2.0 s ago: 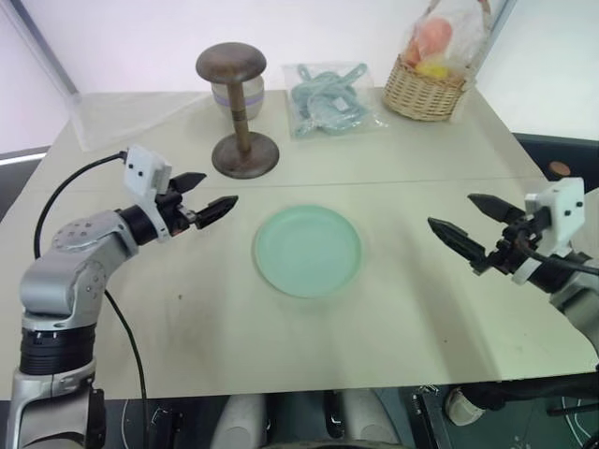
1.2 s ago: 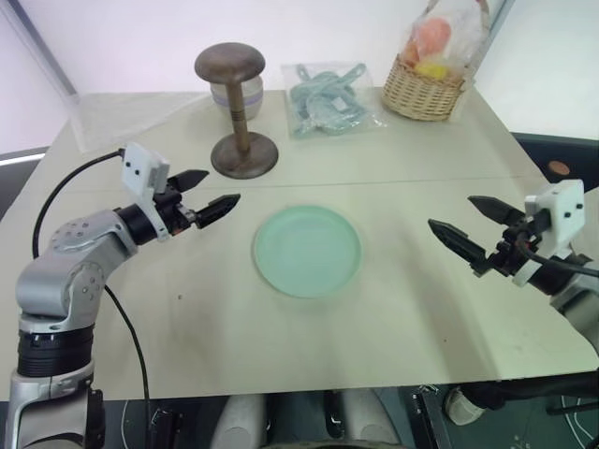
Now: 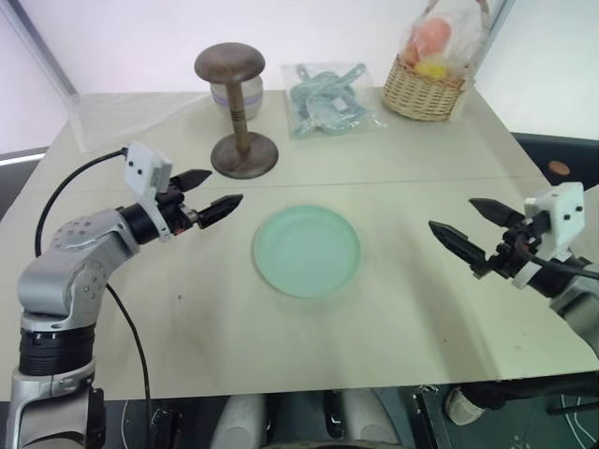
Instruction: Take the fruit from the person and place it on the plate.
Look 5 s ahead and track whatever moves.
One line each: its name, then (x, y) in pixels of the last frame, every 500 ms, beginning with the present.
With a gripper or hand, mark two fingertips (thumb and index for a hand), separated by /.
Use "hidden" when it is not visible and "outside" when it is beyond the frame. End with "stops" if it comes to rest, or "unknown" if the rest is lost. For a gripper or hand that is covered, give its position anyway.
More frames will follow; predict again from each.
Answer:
red-yellow apple: hidden (412, 2) (344, 94) (348, 85) (352, 82) (357, 80) (361, 80) (360, 80) (365, 86) (368, 88) (363, 104)
left gripper: (212, 172)/(243, 195) (213, 171)/(245, 195) (215, 170)/(246, 194) (217, 169)/(248, 193) (220, 167)/(251, 191) stops
right gripper: (429, 222)/(469, 200) (427, 221)/(467, 199) (428, 220)/(469, 198) (415, 181)/(458, 166) (380, 130)/(422, 118) (348, 84)/(390, 74) (345, 67)/(386, 65) (341, 68)/(381, 67) (339, 84)/(376, 77) (343, 88)/(380, 79) (339, 105)/(374, 95)
human hand: outside (401, 0)/(382, 13) (350, 71)/(318, 99) (355, 60)/(317, 90) (360, 56)/(318, 90) (366, 55)/(319, 90) (375, 52)/(319, 92) (375, 53)/(318, 93) (379, 62)/(323, 96) (383, 64)/(322, 95) (386, 63)/(324, 94)

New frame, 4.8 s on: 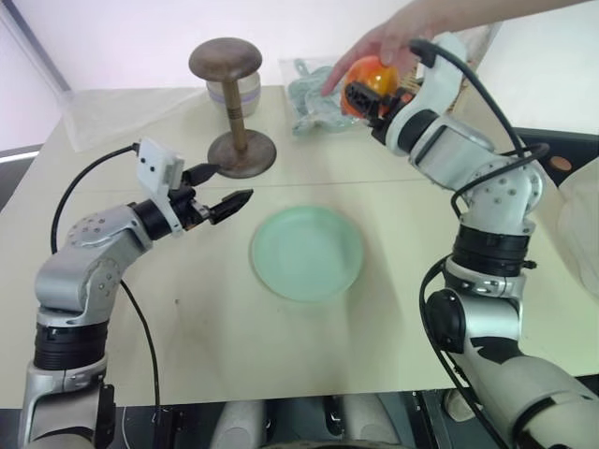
red-yellow apple: (371, 87) (352, 130) (333, 173) (318, 212) (318, 231) (317, 242) (318, 245) (321, 242) (320, 236) (321, 234) (317, 242)
left gripper: (221, 166)/(254, 190) (220, 165)/(253, 189) (220, 164)/(252, 189) (218, 164)/(250, 188) (218, 166)/(250, 191) (218, 178)/(247, 204) (218, 197)/(241, 228) (218, 204)/(239, 238) (218, 201)/(239, 235) (220, 199)/(243, 233) (221, 197)/(243, 231)
right gripper: (346, 86)/(383, 78) (329, 134)/(362, 120) (312, 182)/(341, 163) (299, 224)/(323, 202) (299, 242)/(322, 221) (299, 249)/(323, 228) (301, 250)/(325, 230) (305, 245)/(328, 227) (303, 240)/(327, 221) (303, 238)/(327, 220) (303, 241)/(332, 221)
human hand: (386, 63)/(324, 94) outside outside outside outside (588, 147)/(597, 157) outside outside outside outside outside

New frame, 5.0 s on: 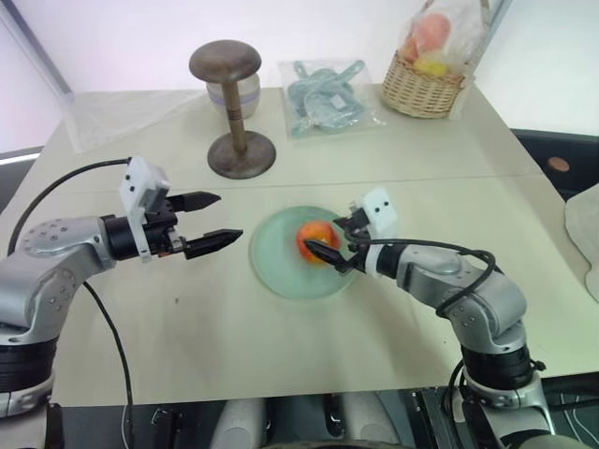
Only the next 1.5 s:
red-yellow apple: (317, 242) (287, 265) stops
left gripper: (221, 197)/(243, 231) (221, 197)/(243, 231) (217, 204)/(236, 241) (216, 208)/(232, 246)
right gripper: (303, 241)/(332, 221) (304, 229)/(335, 210) (353, 224)/(382, 186) (387, 253)/(413, 210)

